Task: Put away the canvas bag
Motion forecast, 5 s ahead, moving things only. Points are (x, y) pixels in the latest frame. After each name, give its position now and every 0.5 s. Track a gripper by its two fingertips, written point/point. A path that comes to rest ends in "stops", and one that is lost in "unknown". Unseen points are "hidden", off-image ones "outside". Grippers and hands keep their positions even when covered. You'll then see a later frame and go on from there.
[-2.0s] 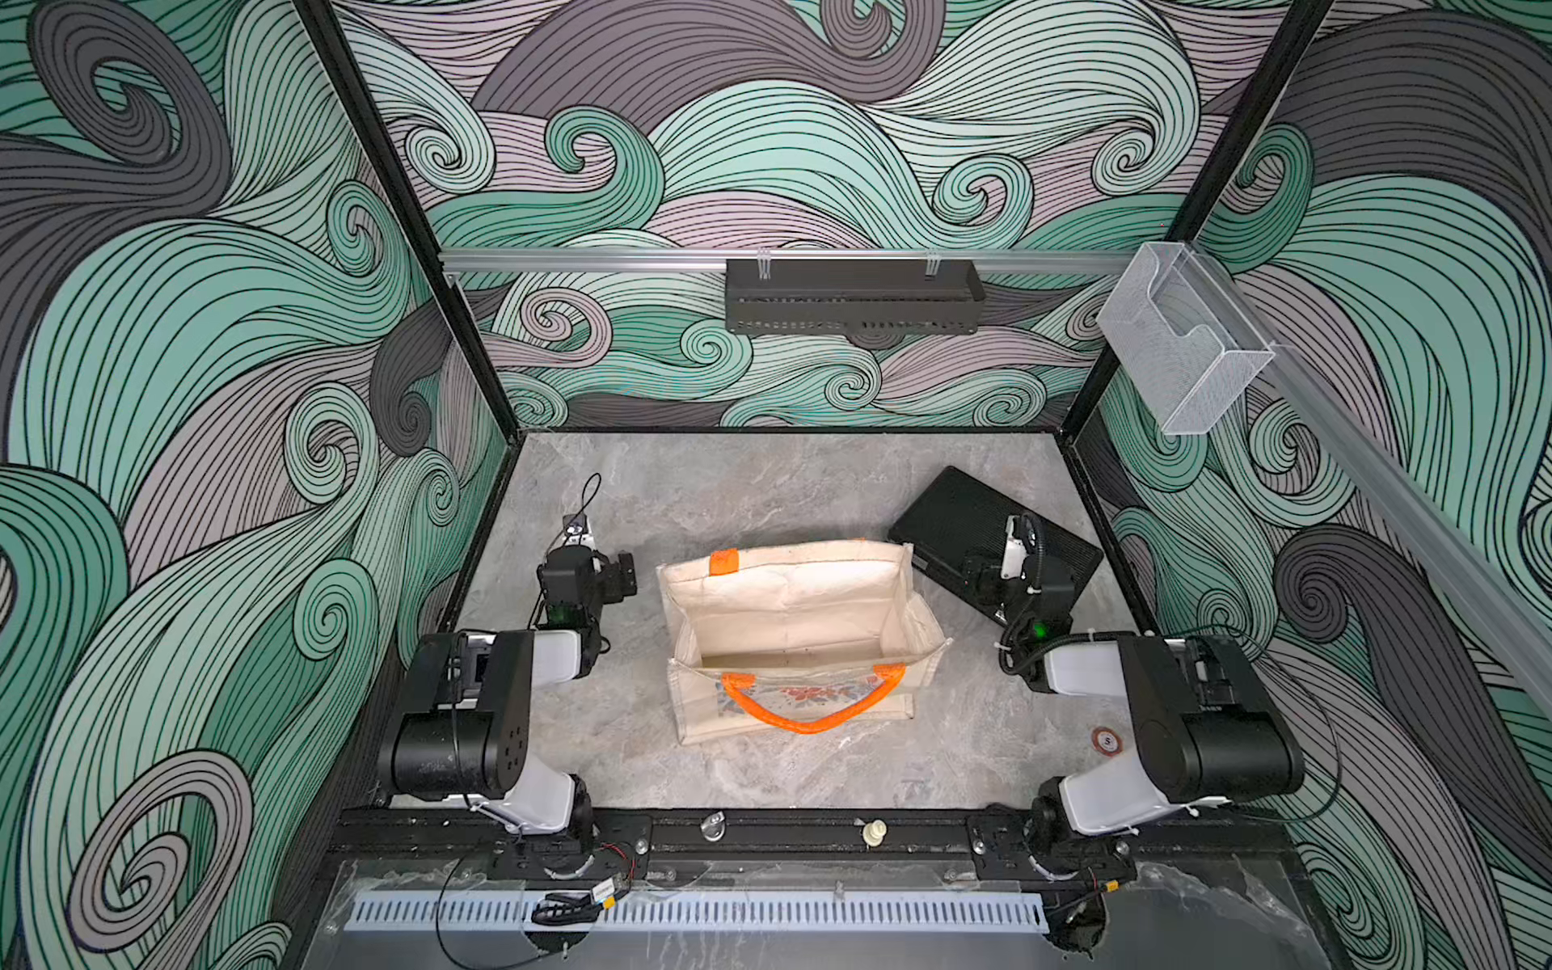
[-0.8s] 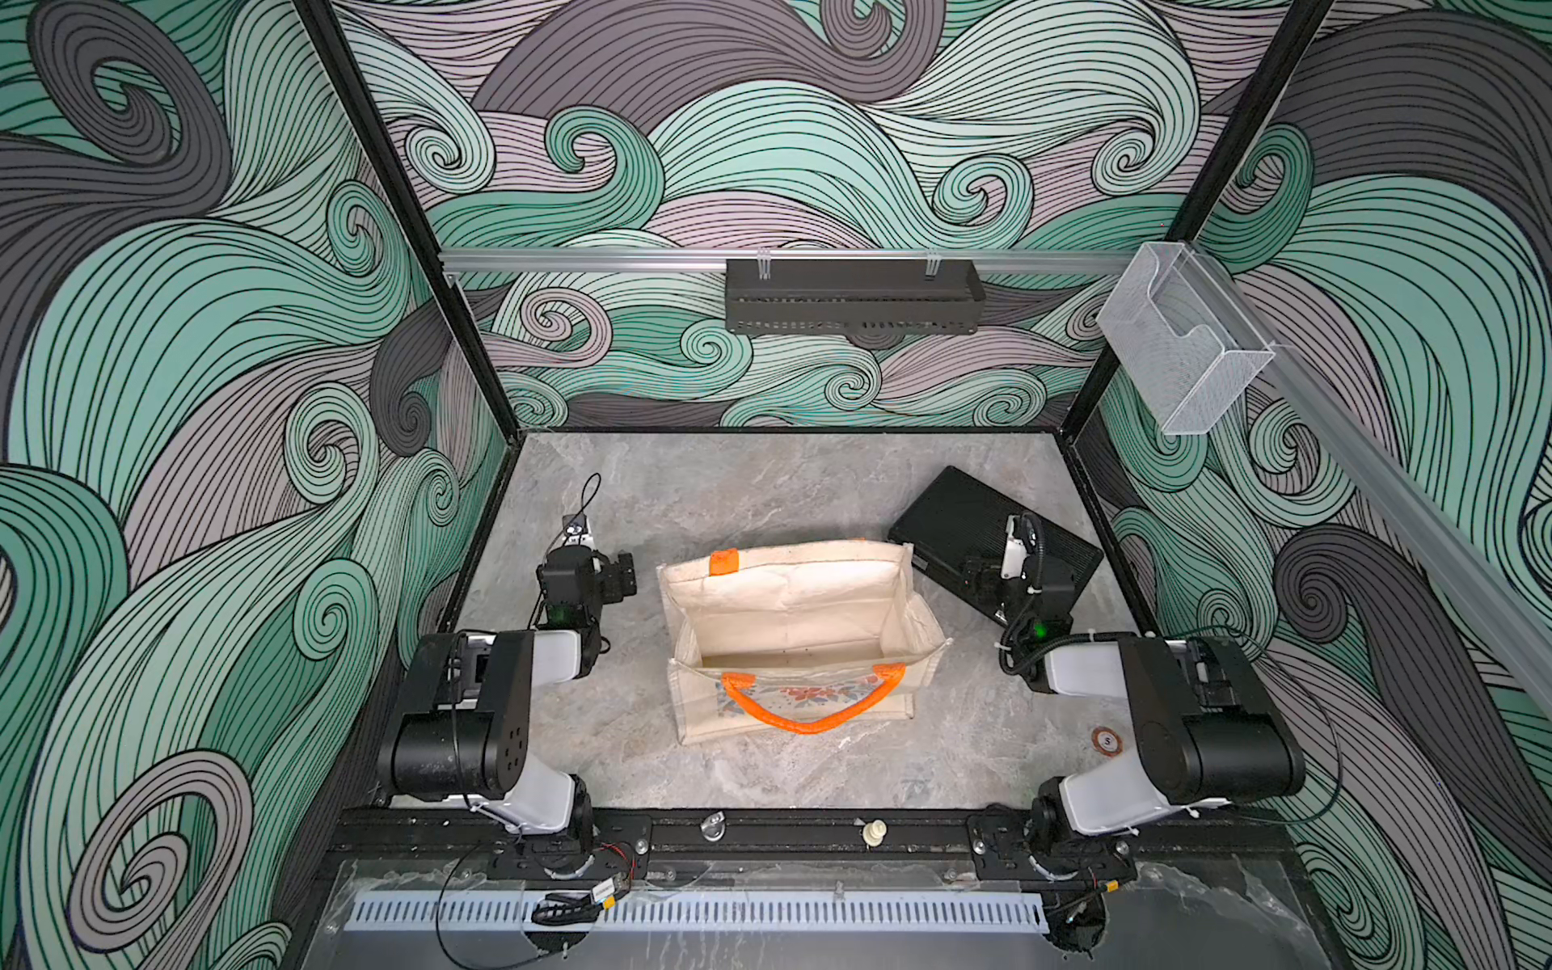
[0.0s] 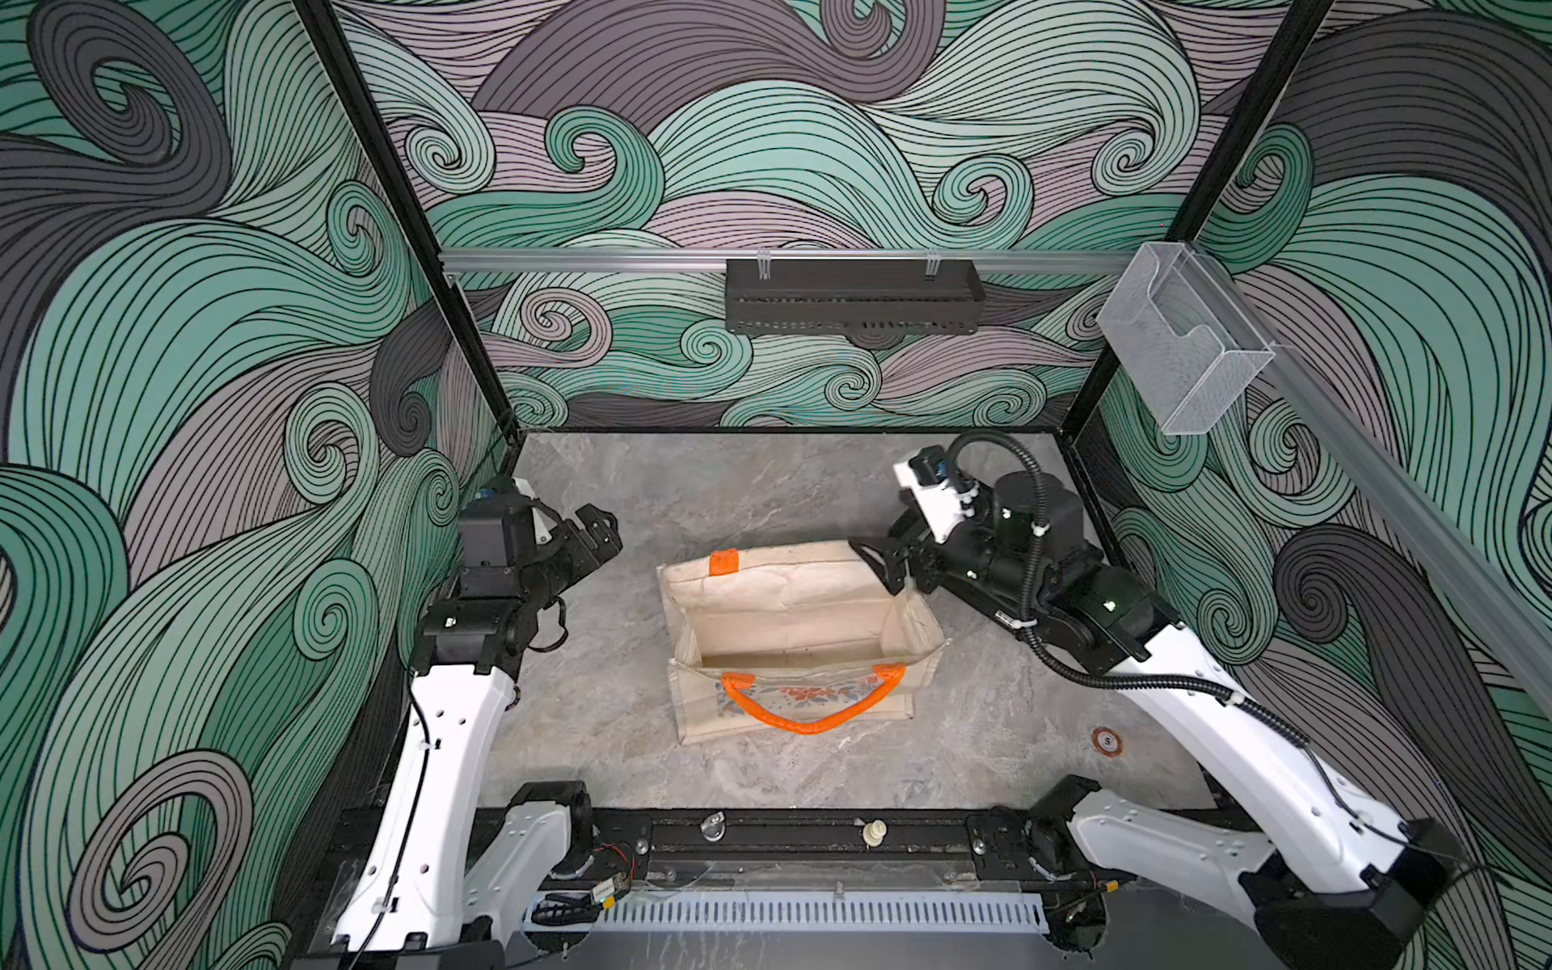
canvas bag with orange handles: (798, 640) (798, 640) (804, 635) (833, 609) (835, 600) (834, 599) (848, 599) (845, 597) (840, 602) stops
robot's left gripper: (560, 556)/(612, 518) (599, 592)/(646, 556) (626, 576)/(662, 547) (673, 547)/(712, 536) (685, 540)/(720, 573) (702, 549)/(731, 604) (721, 538)/(747, 591) (748, 544)/(763, 586) (754, 562)/(755, 566) (746, 569)/(747, 573) (744, 573)/(745, 577)
robot's right gripper: (852, 539)/(899, 497) (732, 708)/(748, 634) (712, 672)/(713, 670) (766, 618)/(768, 615) (765, 615)/(766, 612) (760, 625)/(771, 599) (794, 614)/(797, 605) (784, 592)/(787, 587) (774, 594)/(786, 575) (797, 586)/(815, 533) (761, 585)/(770, 537)

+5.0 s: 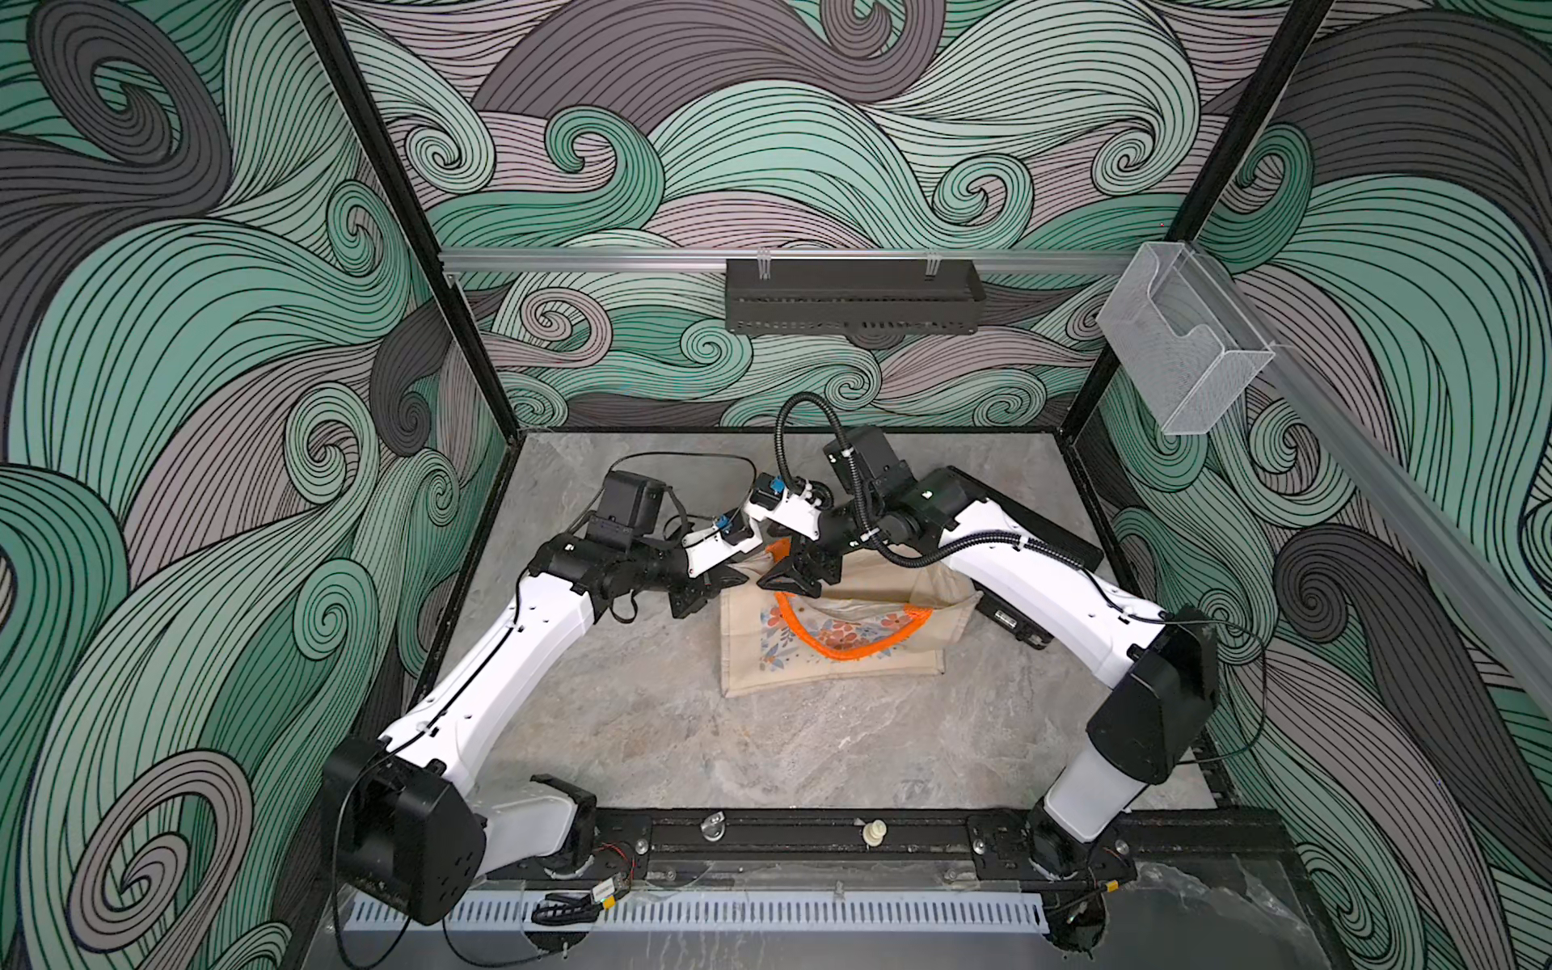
canvas bag with orange handles: (841, 614) (837, 616) (837, 614) (837, 614) (834, 606) (827, 606) (818, 606) stops
robot's left gripper: (744, 573)/(745, 577) (734, 574)/(735, 578) (727, 520)/(748, 574) (751, 531)/(763, 563) (742, 548)/(757, 582) (745, 565)/(747, 569) (731, 568)/(733, 573) (728, 568)/(730, 574) (751, 509)/(772, 573) (767, 542)/(777, 572) (769, 555)/(771, 563)
robot's right gripper: (761, 585)/(770, 537) (773, 564)/(778, 543) (779, 561)/(780, 556) (777, 561)/(778, 558) (784, 546)/(786, 543) (796, 565)/(812, 520) (819, 570)/(830, 532) (831, 547)/(831, 545) (829, 555)/(829, 553) (825, 565)/(825, 563) (827, 559)/(833, 544)

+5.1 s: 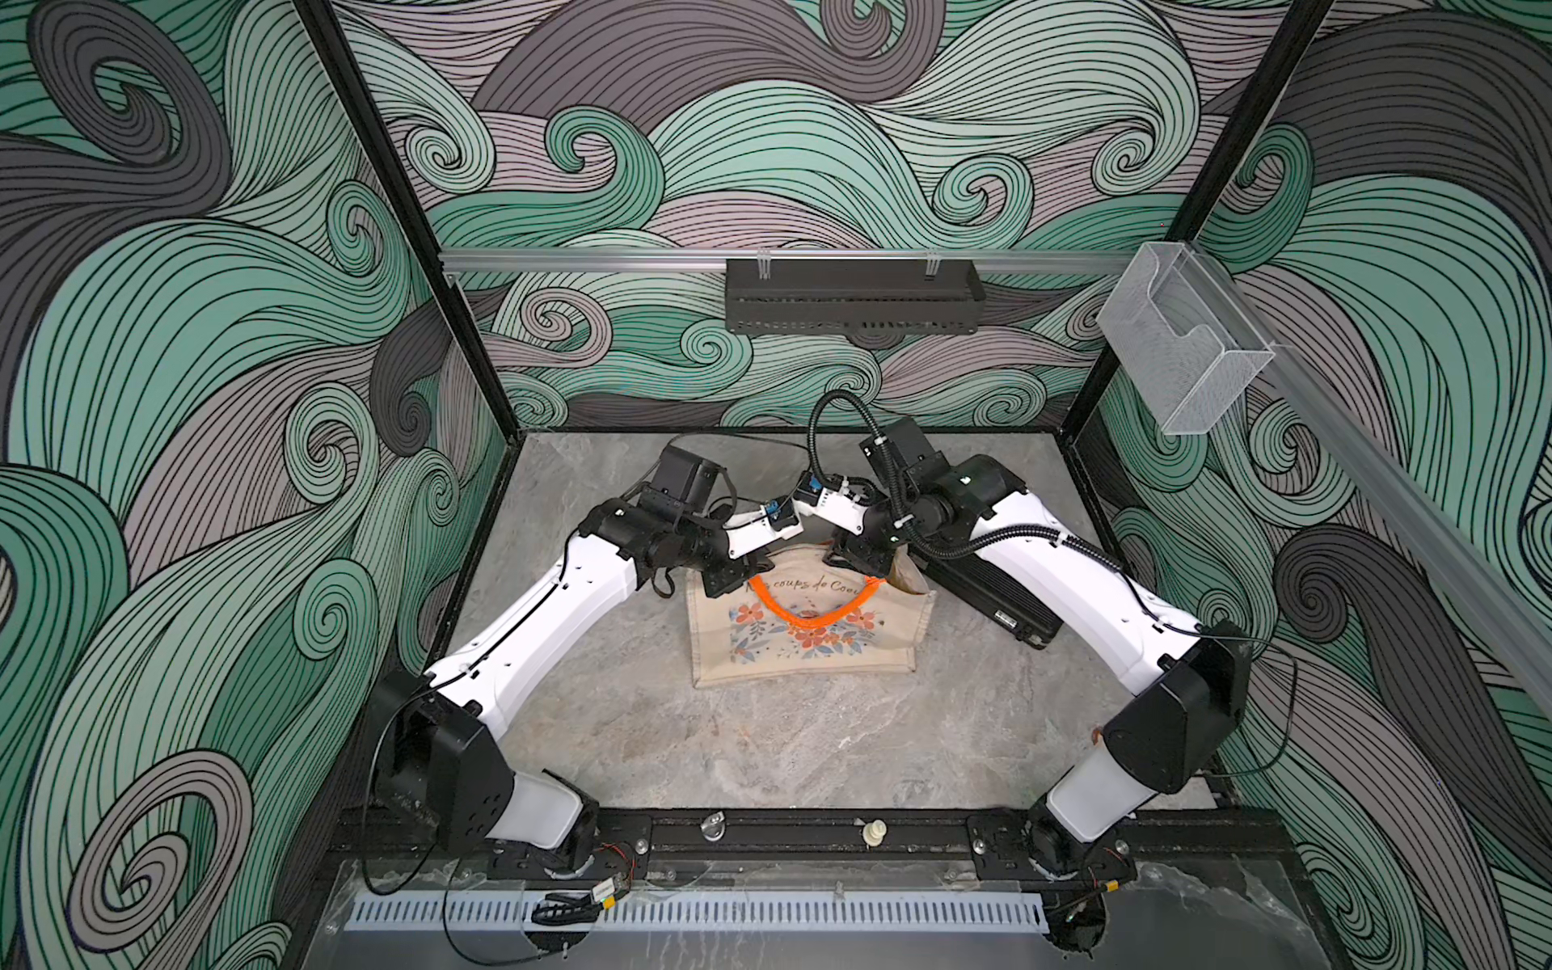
canvas bag with orange handles: (808, 609) (793, 616) (786, 616) (786, 616) (780, 619) (771, 625) (763, 623) (760, 623) (757, 623) (755, 621) (743, 620)
robot's left gripper: (767, 558)/(769, 565) (753, 564)/(755, 572) (747, 549)/(754, 575) (769, 559)/(770, 564) (761, 565)/(762, 571) (747, 569)/(748, 575) (742, 568)/(743, 573) (741, 555)/(746, 577) (791, 546)/(799, 584) (796, 567)/(797, 569) (780, 566)/(780, 568)
robot's right gripper: (827, 562)/(836, 538) (826, 567)/(836, 535) (823, 555)/(824, 552) (821, 555)/(822, 553) (820, 572)/(833, 533) (833, 587)/(848, 542) (850, 594)/(863, 557) (850, 571)/(851, 568) (845, 575)/(846, 571) (839, 575)/(856, 547) (835, 585)/(857, 547)

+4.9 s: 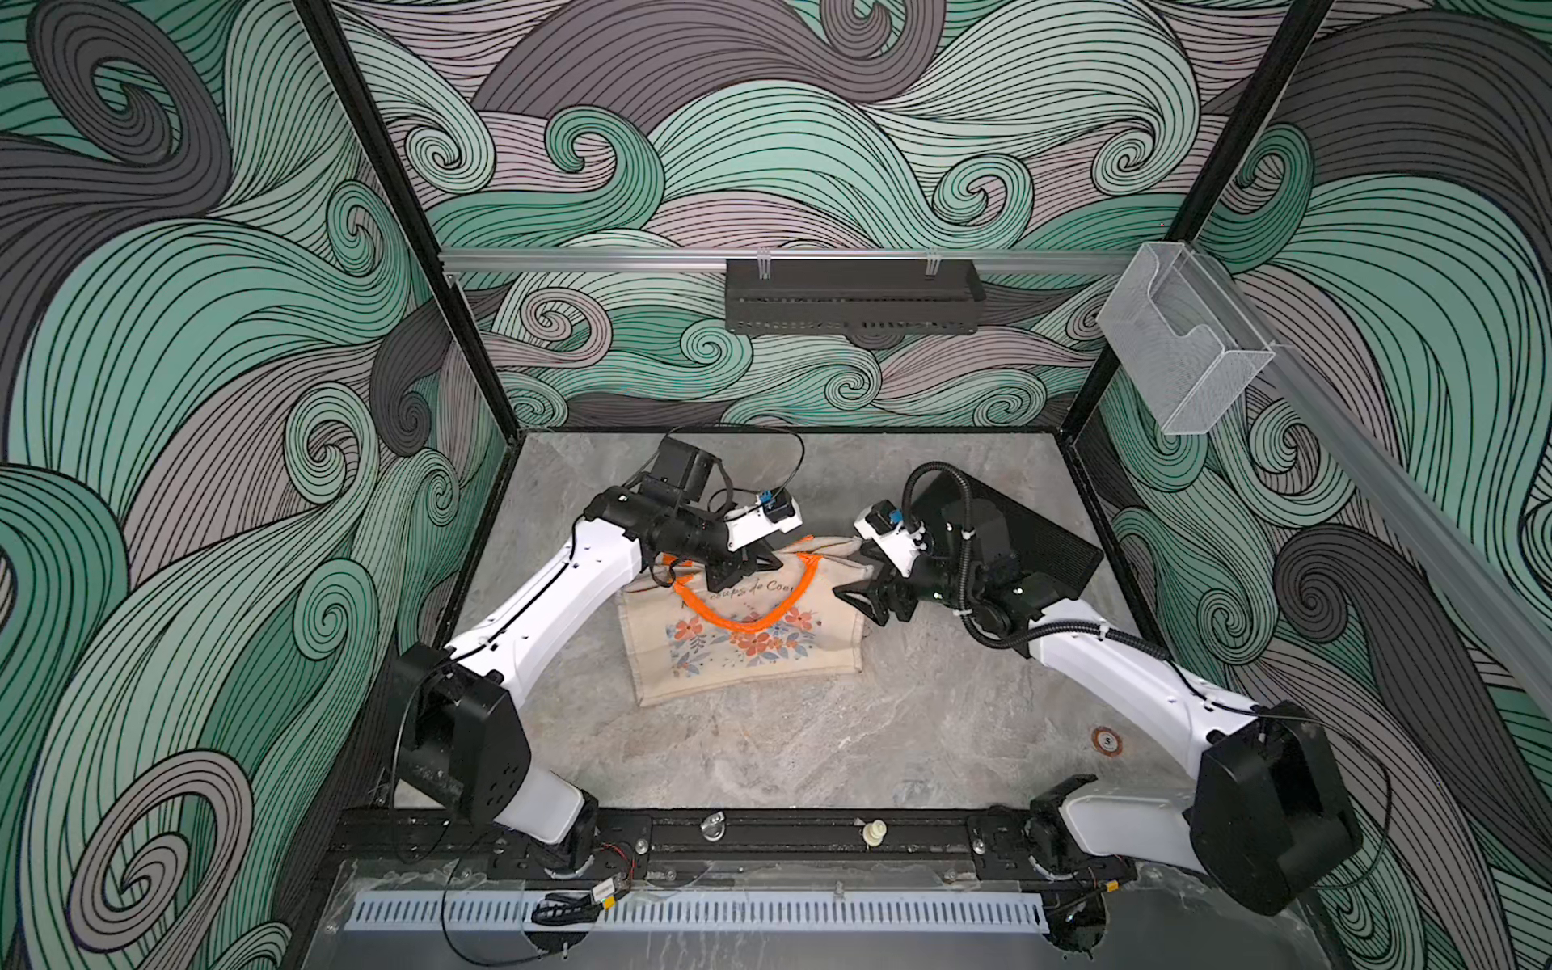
robot's left gripper: (780, 564)/(781, 566) (776, 576)/(777, 578) (772, 553)/(776, 577) (810, 508)/(825, 559) (828, 547)/(828, 551) (809, 553)/(810, 559) (804, 545)/(805, 552) (801, 536)/(801, 545) (822, 538)/(824, 556) (812, 543)/(813, 550) (794, 531)/(796, 538)
robot's right gripper: (836, 590)/(859, 551) (829, 575)/(845, 538) (832, 566)/(833, 564) (832, 568)/(833, 566) (835, 568)/(837, 563) (836, 585)/(850, 557) (815, 590)/(830, 551) (817, 581)/(817, 579) (812, 586)/(813, 584) (815, 608)/(838, 569) (833, 620)/(865, 586)

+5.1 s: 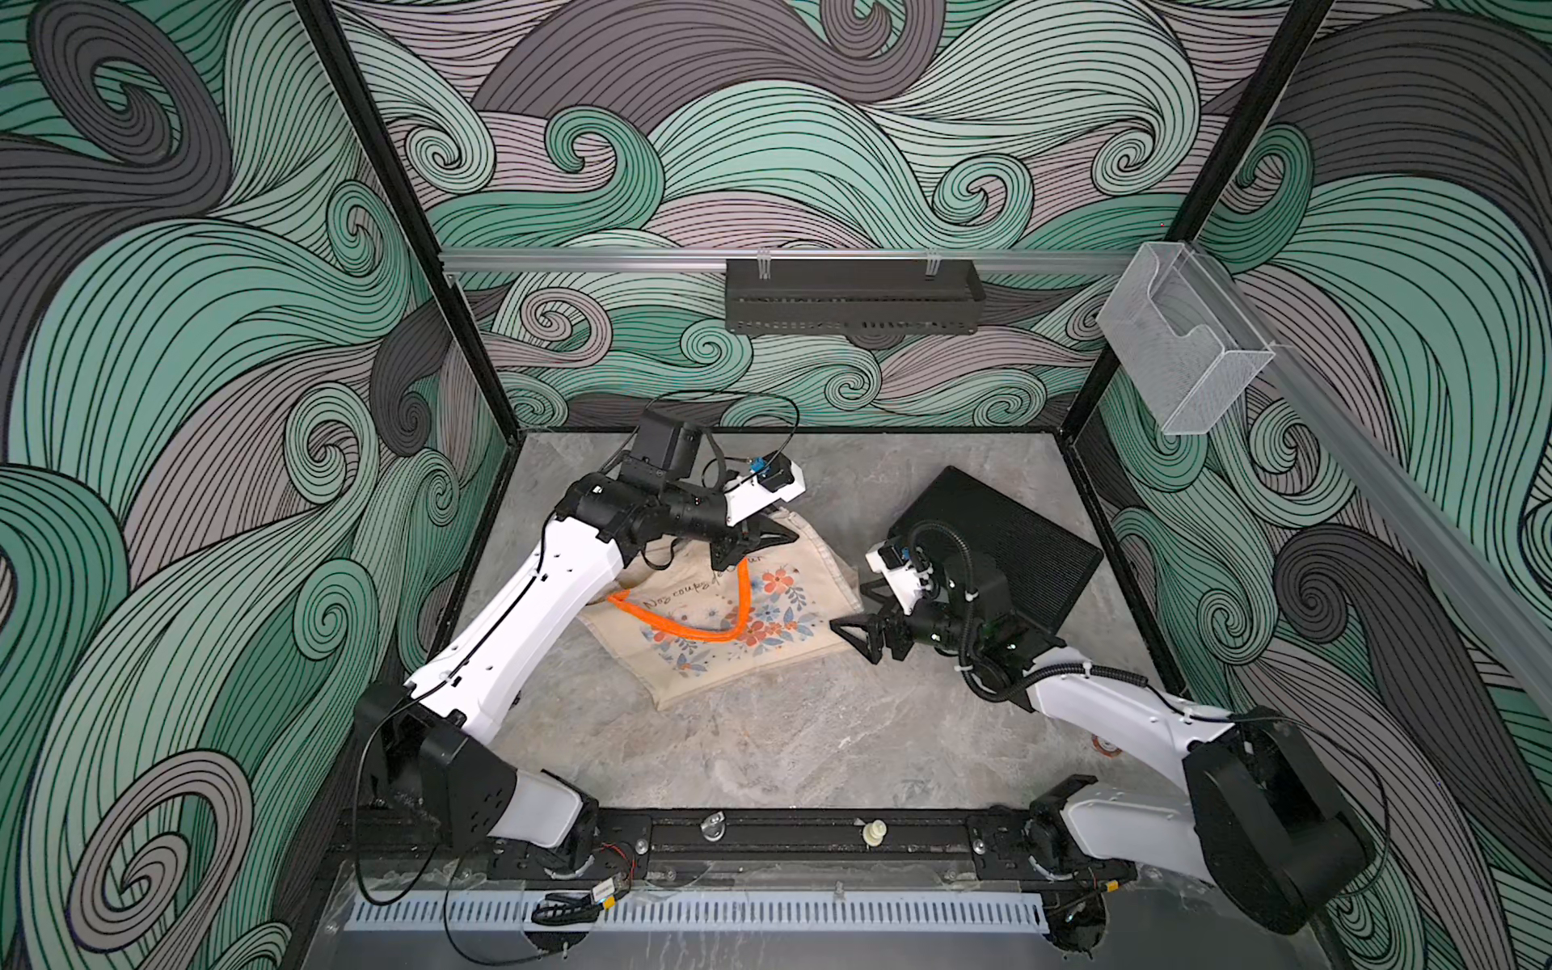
canvas bag with orange handles: (720, 609) (718, 606) (710, 597) (700, 600) (698, 601) (696, 599) (698, 591) (708, 586) (723, 568) (751, 545) (770, 541)
robot's left gripper: (795, 530)/(796, 537) (792, 526)/(793, 534) (778, 521)/(778, 529) (772, 527)/(772, 534) (769, 527)/(770, 534) (770, 523)/(770, 530) (770, 516)/(771, 523) (757, 467)/(780, 517) (607, 465)/(674, 468) (603, 581)/(659, 561) (666, 571)/(689, 564)
robot's right gripper: (832, 623)/(860, 590) (835, 620)/(836, 618) (833, 638)/(856, 590) (822, 611)/(846, 558) (811, 614)/(826, 573) (807, 616)/(814, 592) (804, 609)/(805, 605) (807, 623)/(808, 620) (816, 613)/(817, 611) (830, 600)/(832, 600) (833, 600)/(836, 601)

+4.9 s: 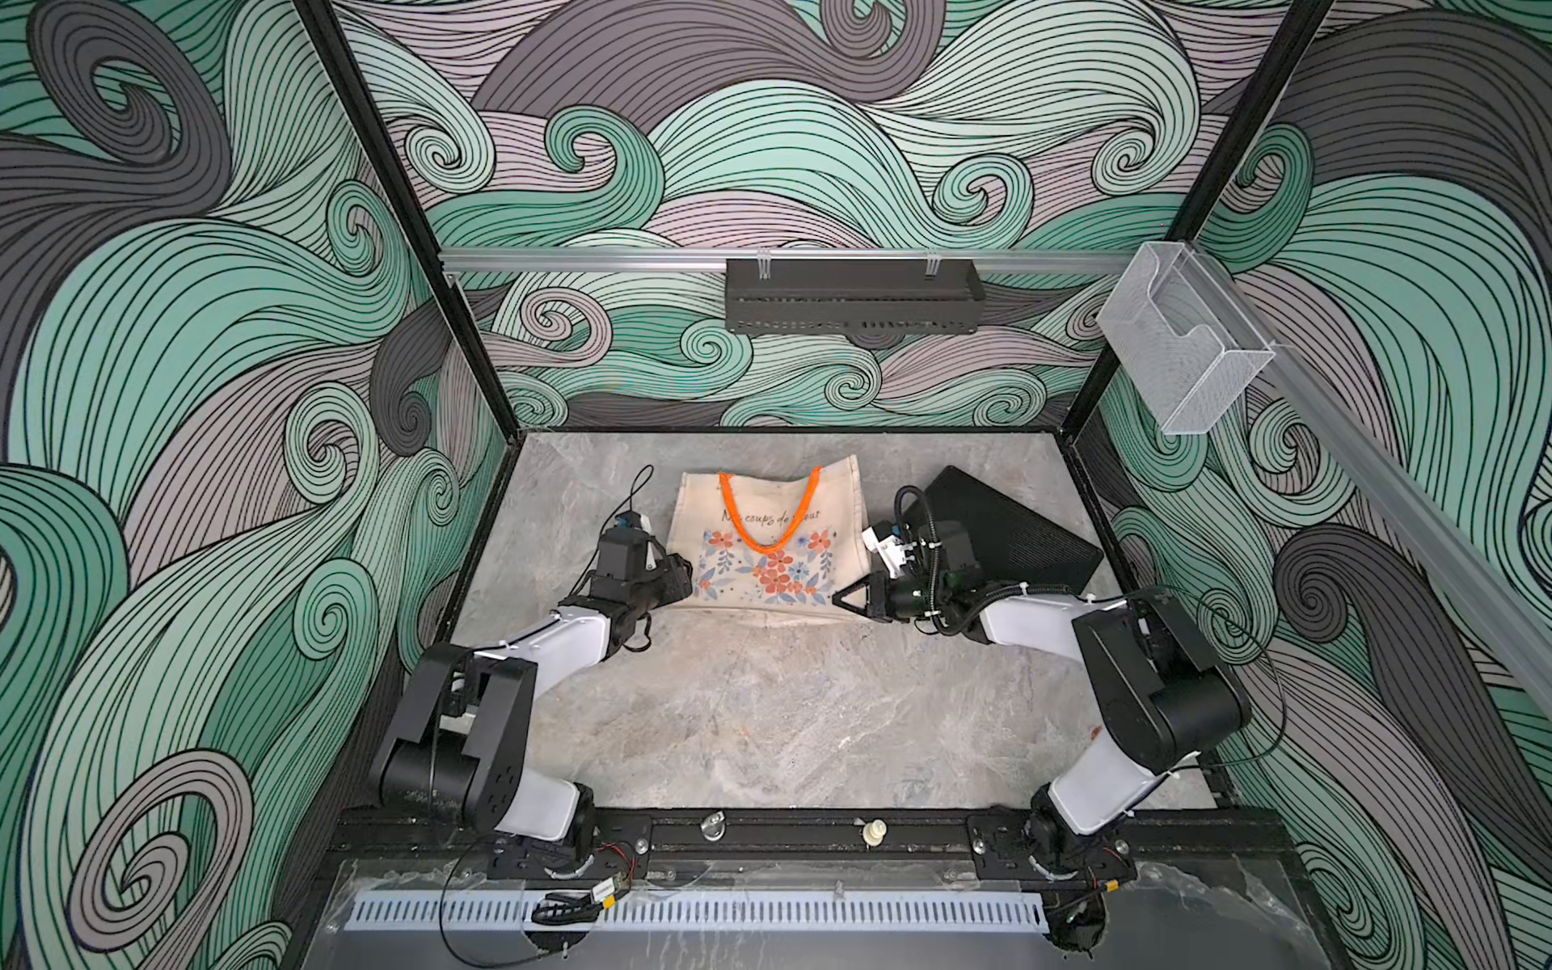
canvas bag with orange handles: (769, 541) (776, 541) (771, 538) (771, 527) (771, 533) (753, 569) (741, 585) stops
robot's left gripper: (660, 576)/(689, 566) (656, 574)/(699, 557) (658, 609)/(683, 569) (694, 609)/(700, 568) (686, 596)/(687, 590) (656, 598)/(657, 596) (625, 667)/(638, 636) (647, 544)/(679, 531) (677, 571)/(704, 560) (677, 595)/(701, 584) (685, 512)/(706, 502)
robot's right gripper: (834, 600)/(836, 600) (835, 589)/(837, 591) (833, 582)/(835, 584) (824, 571)/(825, 574) (825, 573)/(827, 576) (822, 575)/(849, 594) (820, 582)/(850, 586) (816, 553)/(851, 553) (790, 577)/(820, 579) (807, 576)/(836, 578) (812, 573)/(837, 573)

